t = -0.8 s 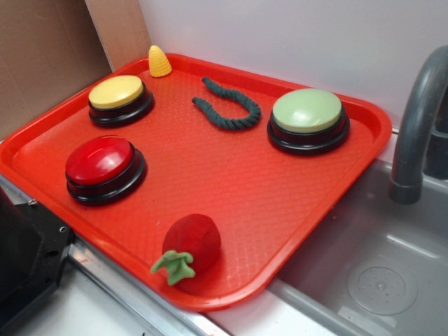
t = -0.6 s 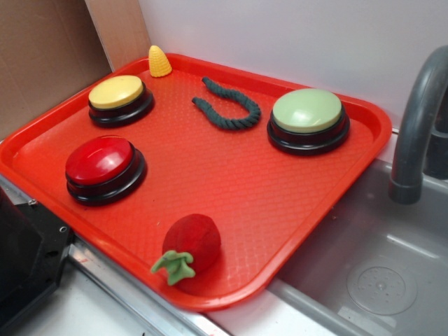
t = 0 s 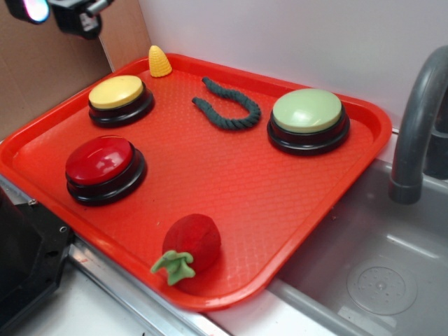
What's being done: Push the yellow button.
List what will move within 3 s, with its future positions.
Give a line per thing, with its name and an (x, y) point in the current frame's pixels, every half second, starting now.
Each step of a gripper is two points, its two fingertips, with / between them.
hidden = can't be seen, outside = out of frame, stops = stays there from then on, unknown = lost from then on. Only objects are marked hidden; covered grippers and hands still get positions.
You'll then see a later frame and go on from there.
robot's right gripper: (48, 23)/(91, 35) (71, 49)/(117, 51) (86, 72)/(126, 73) (95, 88)/(134, 91) (95, 91)/(134, 94) (89, 76)/(129, 81) (78, 52)/(121, 57)

